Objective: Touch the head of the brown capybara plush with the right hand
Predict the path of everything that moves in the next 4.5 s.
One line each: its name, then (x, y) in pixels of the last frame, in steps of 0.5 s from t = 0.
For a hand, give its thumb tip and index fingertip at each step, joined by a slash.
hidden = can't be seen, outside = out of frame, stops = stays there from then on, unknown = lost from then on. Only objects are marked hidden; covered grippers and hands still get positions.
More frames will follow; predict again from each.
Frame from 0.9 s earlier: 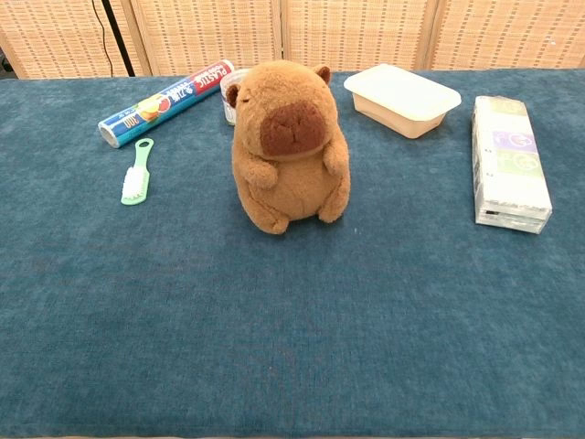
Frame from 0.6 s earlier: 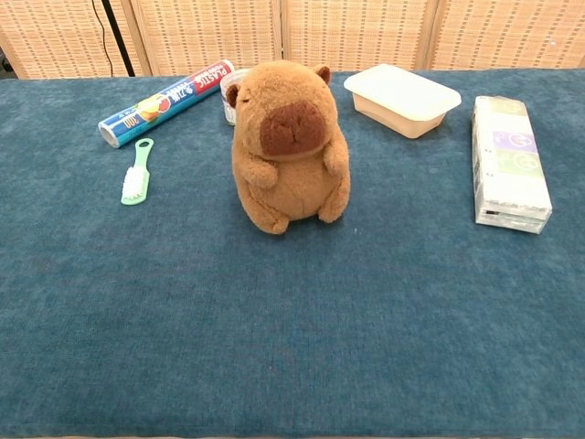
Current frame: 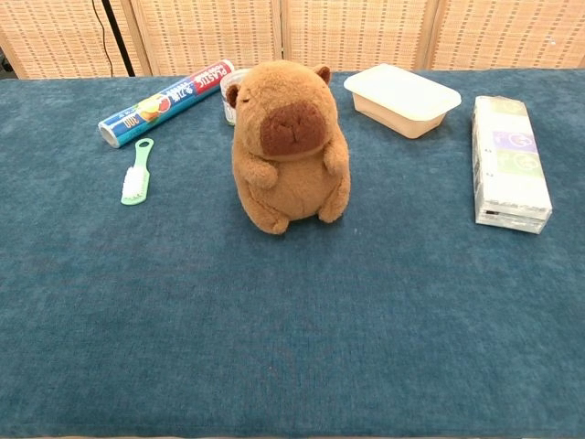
five-fingered robot hand: outside outside (561, 18)/(583, 0) (356, 15)/(434, 0) (234, 50)/(297, 0) (177, 88)/(218, 29) (192, 108)/(229, 51) (207, 124)/(241, 67) (203, 111)/(239, 50) outside

